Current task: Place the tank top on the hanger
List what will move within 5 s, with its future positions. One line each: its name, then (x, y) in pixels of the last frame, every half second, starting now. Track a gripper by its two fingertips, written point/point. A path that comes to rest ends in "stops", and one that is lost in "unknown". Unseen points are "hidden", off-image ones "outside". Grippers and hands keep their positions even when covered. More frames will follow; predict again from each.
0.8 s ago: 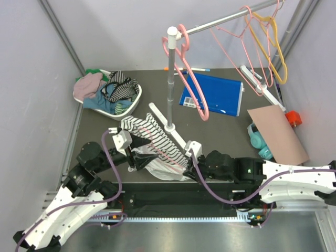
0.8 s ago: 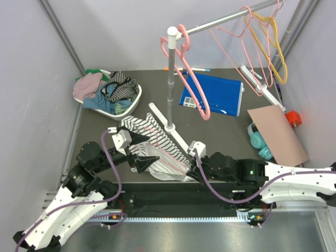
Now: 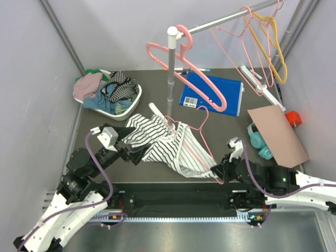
black-and-white striped tank top: (169, 145) (173, 144) (180, 145) (187, 147) (187, 145) (182, 145) (183, 141) (188, 128) (193, 112) (203, 100) (204, 95)
thin pink wire hanger: (194, 143) (200, 137) (209, 134) (218, 132) (216, 128) (205, 126) (206, 118) (216, 100) (223, 80) (224, 63) (220, 59)
robot's right gripper: (212, 167)/(212, 167) (218, 159)/(219, 159) (224, 156)/(224, 156) (235, 157)/(235, 157) (230, 151)/(231, 151) (215, 146)/(215, 146) (219, 137)/(219, 137) (228, 123)/(228, 123) (236, 107)/(236, 107) (241, 95)/(241, 95) (231, 88)/(232, 88)

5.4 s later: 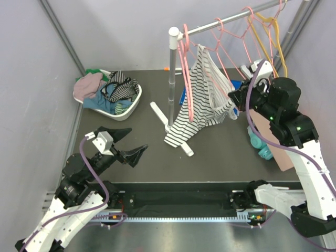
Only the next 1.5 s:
black-and-white striped tank top: (202, 98) (202, 97) (207, 95) (208, 94)
thin pink wire hanger: (216, 63) (217, 61) (224, 60) (219, 59)
robot's left gripper: (132, 129)/(147, 144) (132, 129)/(147, 144) (129, 127)/(145, 141) (122, 125)/(140, 136)
robot's right gripper: (230, 93)/(230, 93) (220, 94)/(241, 86) (245, 100)/(270, 95) (243, 129)/(265, 127)

